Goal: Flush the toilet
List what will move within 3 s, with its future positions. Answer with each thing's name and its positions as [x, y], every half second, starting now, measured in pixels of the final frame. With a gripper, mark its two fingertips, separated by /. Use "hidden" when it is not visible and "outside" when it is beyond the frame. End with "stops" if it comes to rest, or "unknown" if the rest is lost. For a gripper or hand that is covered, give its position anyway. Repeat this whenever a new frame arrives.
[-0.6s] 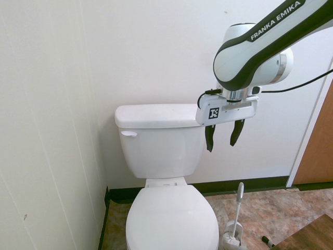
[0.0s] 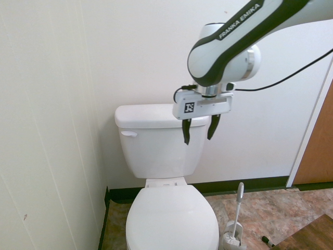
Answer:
robot gripper: [187, 144]/[209, 140] [156, 137]/[173, 134] [131, 133]/[142, 132] [124, 136]/[128, 135] [124, 135]/[125, 135] [125, 135]/[126, 135] [125, 138]/[126, 138]

